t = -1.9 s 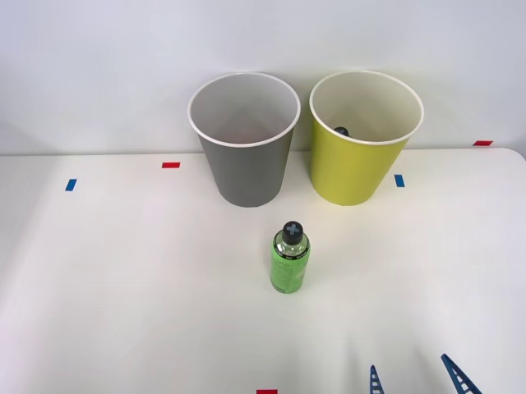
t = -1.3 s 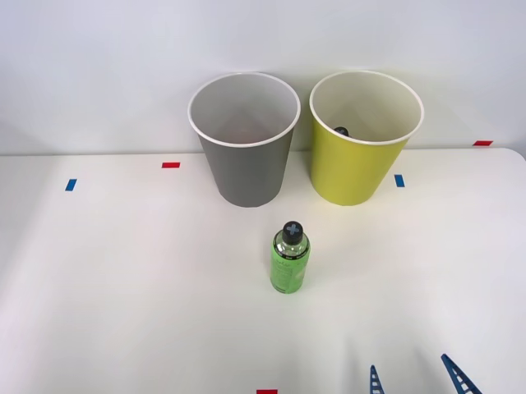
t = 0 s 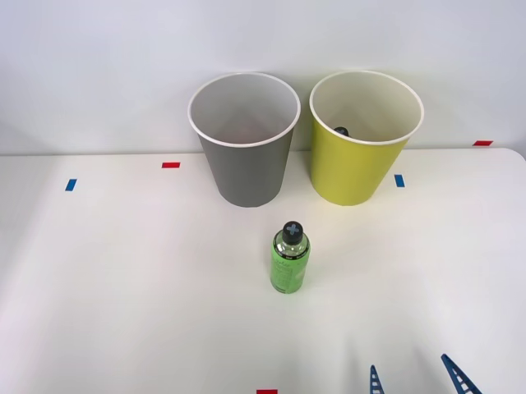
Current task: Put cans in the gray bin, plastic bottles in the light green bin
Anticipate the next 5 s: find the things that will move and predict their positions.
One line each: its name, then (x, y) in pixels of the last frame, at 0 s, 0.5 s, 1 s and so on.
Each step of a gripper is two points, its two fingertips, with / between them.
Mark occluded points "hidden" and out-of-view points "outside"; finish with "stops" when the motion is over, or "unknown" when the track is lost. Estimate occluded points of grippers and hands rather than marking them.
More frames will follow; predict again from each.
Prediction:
green-labeled plastic bottle: (289, 259) (289, 259) (289, 259) (289, 259) (289, 259) (289, 259) (289, 259) (290, 259) (292, 259) (284, 225) (275, 191)
robot's right gripper: (376, 370)/(442, 360) (378, 370)/(444, 360) (349, 342)/(404, 316) (311, 317)/(361, 283) (283, 286)/(329, 252) (263, 260)/(306, 228) (253, 252)/(297, 221) (253, 255)/(296, 222) (264, 243)/(283, 228) (268, 228)/(276, 223) (260, 180)/(268, 175)

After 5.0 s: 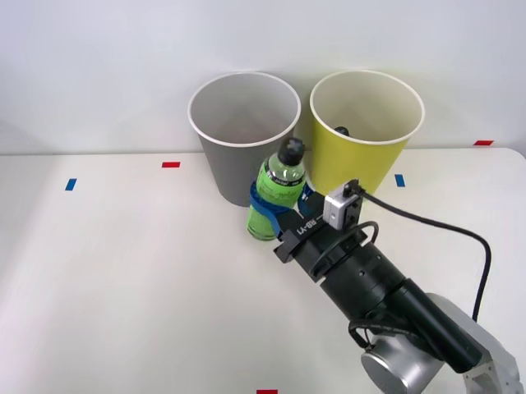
green-labeled plastic bottle: (275, 191) (292, 102) (316, 41) (342, 23) (360, 35) (361, 55) (347, 121) (348, 127) stops
black-capped plastic bottle: (339, 160) hidden (339, 160) (339, 160) (339, 160) (339, 160) (358, 160) stops
robot's right gripper: (260, 180)/(268, 175) (272, 85)/(282, 82) (304, 8)/(314, 7) outside (349, 21)/(358, 19) (344, 35)/(374, 27) (329, 39)/(381, 26) (359, 93)/(418, 77) (385, 182)/(444, 180) (381, 233)/(438, 234) (377, 250)/(436, 251)

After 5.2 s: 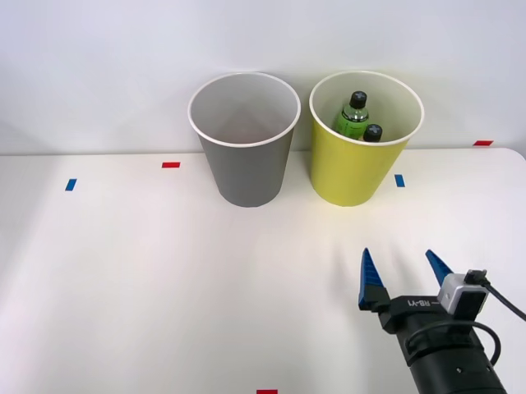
robot's right gripper: (369, 252)/(427, 254) (350, 281)/(411, 271) (352, 345)/(416, 331) (351, 379)/(416, 365) (348, 383)/(412, 368) stops

